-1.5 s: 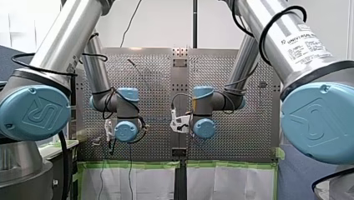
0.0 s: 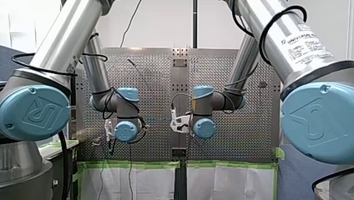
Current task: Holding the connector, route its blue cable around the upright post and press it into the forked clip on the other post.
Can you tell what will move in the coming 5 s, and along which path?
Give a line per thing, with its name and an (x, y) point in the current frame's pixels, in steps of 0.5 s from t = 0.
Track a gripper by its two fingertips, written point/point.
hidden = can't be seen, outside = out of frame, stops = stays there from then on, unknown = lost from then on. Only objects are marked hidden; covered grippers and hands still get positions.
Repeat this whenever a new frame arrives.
blue cable with connector: (131, 155) (128, 157) (125, 158) (123, 159) (118, 153) (121, 146) (122, 137) (122, 128) (117, 122) (112, 119) (109, 119)
left gripper: (136, 125)/(136, 127) (133, 127)/(133, 129) (130, 130)/(130, 132) (129, 125)/(129, 128) (125, 114)/(125, 117) (127, 98)/(127, 100) (127, 82)/(127, 84) (124, 64)/(124, 67) (117, 52)/(117, 54) (111, 48)/(111, 50) (109, 52)/(109, 55)
right gripper: (198, 122)/(198, 125) (195, 127)/(195, 130) (191, 131)/(191, 134) (192, 139)/(192, 142) (192, 124)/(192, 127) (192, 104)/(192, 106) (191, 81)/(191, 84) (190, 59)/(190, 61) (187, 49)/(187, 51) (183, 49)/(183, 52) (180, 52)/(180, 55)

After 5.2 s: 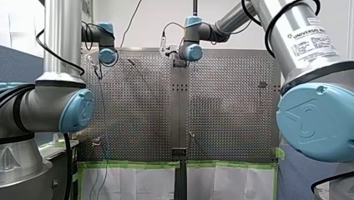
blue cable with connector: (108, 119) (111, 123) (118, 126) (122, 127) (123, 127) (125, 125) (127, 122) (130, 118) (134, 113) (137, 111) (139, 111)
left gripper: (108, 56)/(108, 58) (111, 66)/(111, 68) (115, 73)/(115, 76) (117, 78)/(117, 81) (118, 79)/(118, 81) stops
right gripper: (180, 53)/(180, 56) (181, 59)/(181, 62) (180, 67)/(180, 70) (181, 77)/(181, 80) (184, 84)/(184, 87) (192, 92)/(192, 95) (199, 101)/(199, 103) (209, 109)/(209, 112) (220, 125)/(220, 128) (225, 141)/(225, 143) (226, 153)/(226, 155)

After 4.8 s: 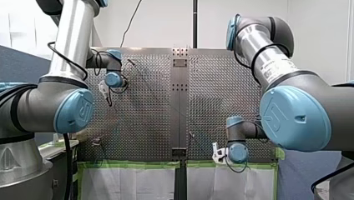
blue cable with connector: (138, 110) (140, 111) (139, 114) (138, 116) stops
left gripper: (120, 81)/(120, 83) (120, 81)/(120, 83) (120, 81)/(120, 84) (120, 82)/(120, 84) (120, 81)/(120, 85) (121, 81)/(121, 87) (122, 82)/(122, 88) (124, 82)/(123, 89) (126, 81)/(125, 88) (126, 80)/(125, 87) (119, 74)/(118, 81)
right gripper: (226, 149)/(226, 152) (226, 158)/(226, 161) (224, 153)/(224, 156) (222, 148)/(222, 150) stops

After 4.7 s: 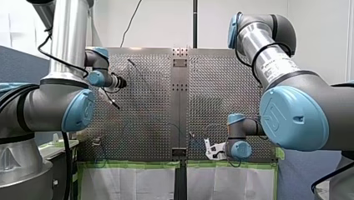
left gripper: (126, 81)/(124, 87) (114, 70)/(113, 77) (103, 59)/(102, 66) (102, 40)/(101, 46) (109, 24)/(107, 30) (117, 33)/(115, 38) (124, 41)/(121, 46) (123, 47)/(121, 51) (117, 54)/(115, 58) (113, 57)/(111, 61) (111, 57)/(110, 61)

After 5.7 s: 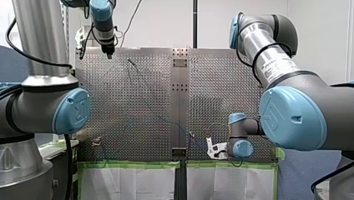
left gripper: (111, 55)/(110, 59) (112, 71)/(111, 75) (110, 76)/(108, 80) (117, 71)/(115, 75) (131, 69)/(130, 73) (138, 66)/(136, 71) (139, 63)/(137, 68) (138, 60)/(137, 65) (138, 56)/(137, 62) (138, 57)/(137, 64) (138, 60)/(137, 66)

